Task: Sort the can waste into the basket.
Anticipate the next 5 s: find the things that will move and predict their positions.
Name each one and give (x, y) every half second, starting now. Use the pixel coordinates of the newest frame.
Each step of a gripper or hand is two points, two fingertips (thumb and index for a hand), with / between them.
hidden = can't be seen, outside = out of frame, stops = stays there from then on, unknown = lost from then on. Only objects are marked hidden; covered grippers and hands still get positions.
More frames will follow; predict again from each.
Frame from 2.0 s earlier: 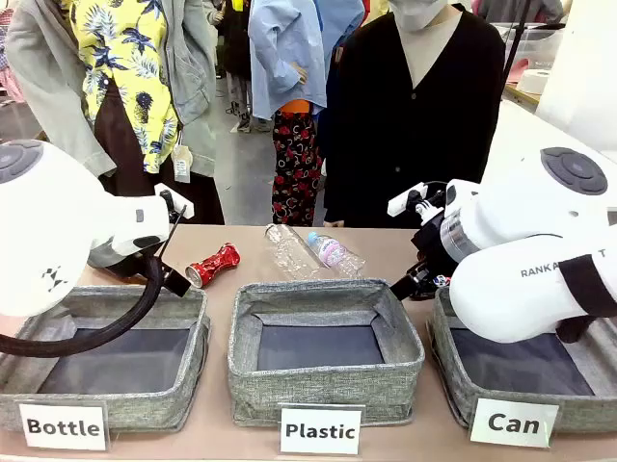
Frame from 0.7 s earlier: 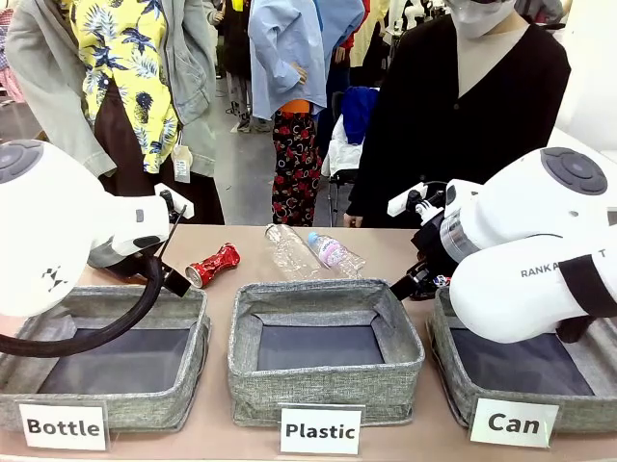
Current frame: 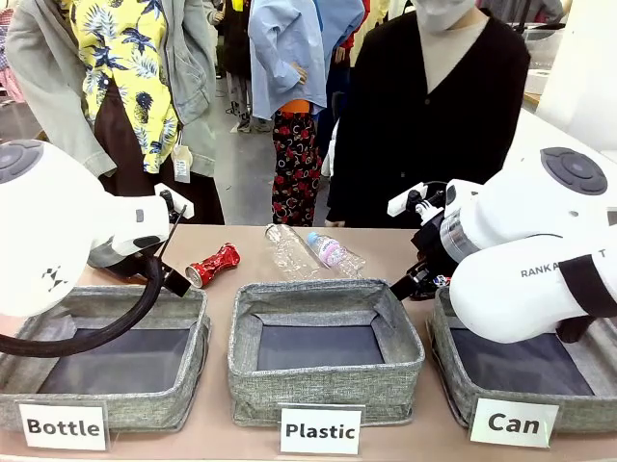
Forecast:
brown glass bottle: hidden (461, 249) (461, 249) (461, 249) (461, 249) (461, 249) (461, 249) (461, 249) (461, 252) (445, 222) (396, 201)
hand on the left: (343, 227)/(336, 234) (326, 227)/(318, 234) (330, 228)/(322, 235) (331, 229)/(323, 235) (332, 229)/(325, 236) (333, 229)/(325, 236) (333, 229)/(325, 236) (335, 229)/(327, 236) (342, 228)/(334, 235) (376, 200)/(377, 209) (351, 181)/(353, 192)
hand on the right: outside outside outside outside outside outside (417, 228)/(425, 232) (456, 223)/(461, 229) (457, 237)/(465, 252) (447, 212)/(446, 224) (432, 203)/(427, 212)
robot's left gripper: (185, 293)/(150, 270) (195, 278)/(160, 256) (136, 263)/(116, 257) outside outside/(10, 249) outside stops
robot's right gripper: (425, 269)/(392, 292) (434, 254)/(399, 274) (496, 248)/(467, 239) outside outside outside outside/(614, 238) (539, 241)/(493, 235) (534, 243)/(490, 238) outside outside

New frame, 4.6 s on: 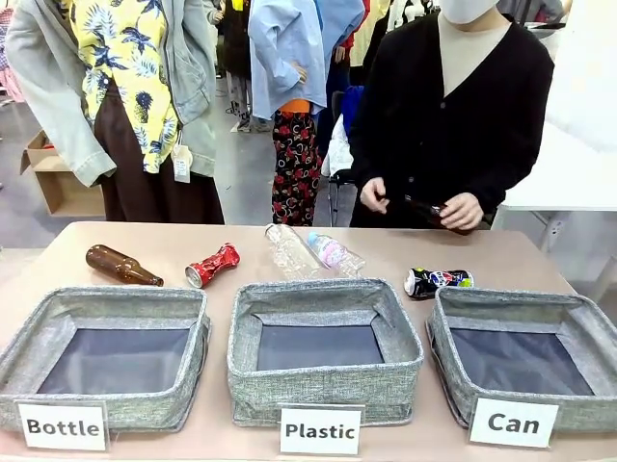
brown glass bottle: (442, 215) (385, 197) (290, 197) (214, 246) (181, 289) (147, 332) (126, 357) (123, 355) (118, 352) stops
hand on the left: (385, 193)/(388, 203) (342, 178)/(345, 189) (283, 173)/(274, 184) (265, 181)/(249, 190) (275, 182)/(263, 190) (285, 183)/(278, 190) (291, 201)/(285, 208) (289, 229)/(282, 234) (290, 224)/(282, 229) (293, 210)/(287, 215) (323, 228)/(316, 233)
hand on the right: (444, 205)/(441, 216) (429, 203)/(424, 211) (410, 202)/(404, 208) outside outside outside outside outside outside outside outside
robot's right gripper: outside outside (602, 243)/(562, 231) (494, 249)/(459, 261) (432, 249)/(426, 275) (436, 246)/(430, 272) (439, 239)/(436, 269) (441, 243)/(441, 269) (432, 254)/(436, 278) (422, 266)/(430, 290) (421, 275)/(425, 291)

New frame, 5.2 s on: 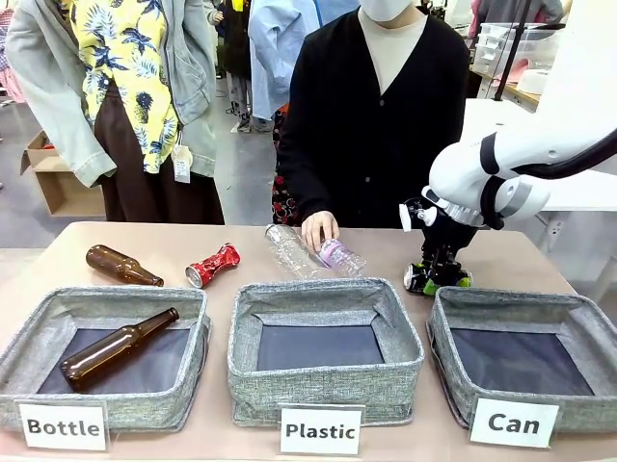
crushed black can: (438, 280) (451, 260) (492, 249) (556, 291) (519, 338) stops
small plastic bottle with blue cap: (338, 256) (333, 246) (324, 267) (316, 323) (353, 341) stops
hand on the left: (335, 236)/(328, 241) (335, 224)/(318, 239) (333, 238)/(306, 261) (330, 278)/(298, 307) (324, 184)/(322, 190) outside outside outside (312, 196)/(306, 203) (309, 200)/(295, 207) (308, 204)/(286, 216)
robot's right gripper: (421, 283)/(422, 288) (424, 278)/(427, 287) (467, 243)/(469, 253) (527, 295)/(534, 309) (521, 305)/(534, 330) (520, 301)/(534, 334) (521, 274)/(524, 288) (499, 238)/(510, 212) (492, 235)/(504, 204) stops

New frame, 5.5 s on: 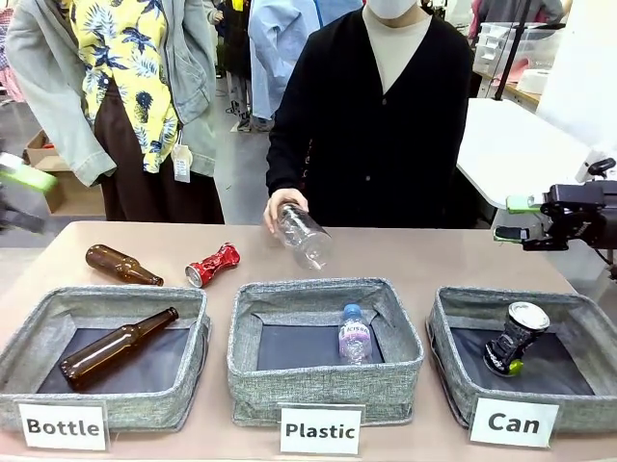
brown glass bottle: (121, 266) (121, 266) (121, 266) (121, 266) (121, 266) (121, 266) (121, 266) (121, 266) (121, 266) (121, 266) (108, 243)
large clear plastic bottle: (303, 235) (314, 288) (313, 332) (312, 338) stops
hand on the left: (307, 209)/(278, 224) (312, 247)/(287, 265) (307, 282)/(290, 294) (315, 218)/(308, 224) (295, 219)/(289, 225) (290, 227)/(283, 232) (264, 224)/(253, 228) (230, 219)/(215, 221) (181, 233)/(152, 236) (146, 262)/(117, 272) (127, 245)/(94, 247)
robot's left gripper: (59, 191)/(58, 230) (167, 238)/(141, 256) outside outside (119, 222)/(107, 235) (206, 269)/(193, 251) (204, 257)/(191, 241) (221, 241)/(206, 223) (207, 245)/(195, 229) outside outside

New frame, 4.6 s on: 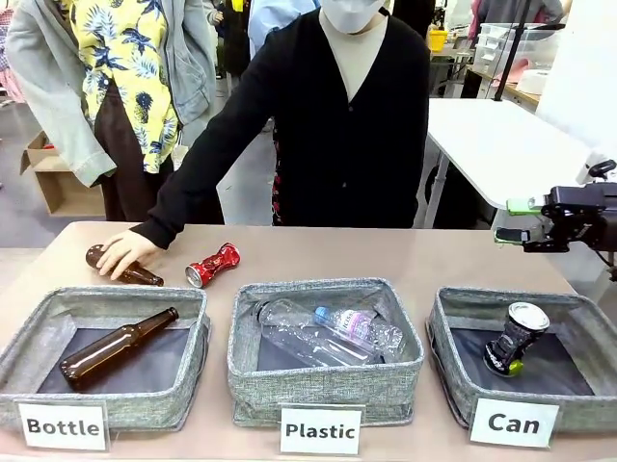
brown glass bottle: (117, 350) (117, 350) (117, 350) (122, 366) (117, 374) (111, 382) stops
brown glass bottle: (121, 266) (104, 238) (121, 293) (136, 322) (133, 335) (129, 348) stops
hand on the left: (141, 267)/(113, 278) (123, 240)/(90, 239) (143, 276)/(110, 299) (158, 295)/(133, 308) (220, 261)/(205, 270) (282, 226)/(277, 232) outside outside outside (329, 228)/(322, 234) (338, 226)/(331, 232)
robot's left gripper: outside outside outside outside outside (74, 180)/(54, 175) (182, 225)/(160, 205) (216, 263)/(195, 243) (223, 284)/(205, 263) (225, 285)/(211, 270) (230, 283)/(220, 271)

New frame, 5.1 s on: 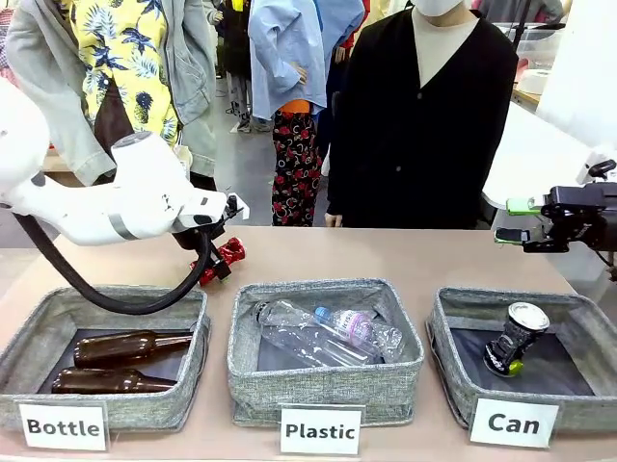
crushed red can: (217, 261) (207, 243) (135, 191) (58, 296) (69, 287) (275, 292) (481, 296) (539, 312) (547, 291) (536, 301) (498, 372)
robot's left gripper: (229, 284)/(220, 271) (226, 271)/(216, 258) (173, 218)/(167, 202) (54, 353)/(78, 328) (71, 339)/(91, 315) (296, 341)/(304, 307) (484, 339)/(489, 304) (540, 363)/(545, 331) (540, 329)/(541, 300) (538, 320)/(540, 292) (539, 314)/(540, 285)
robot's right gripper: (494, 236)/(506, 205) (494, 236)/(506, 205) (494, 236)/(506, 205) (494, 236)/(506, 205) (495, 237)/(506, 208) (609, 254)/(611, 240) outside outside outside stops

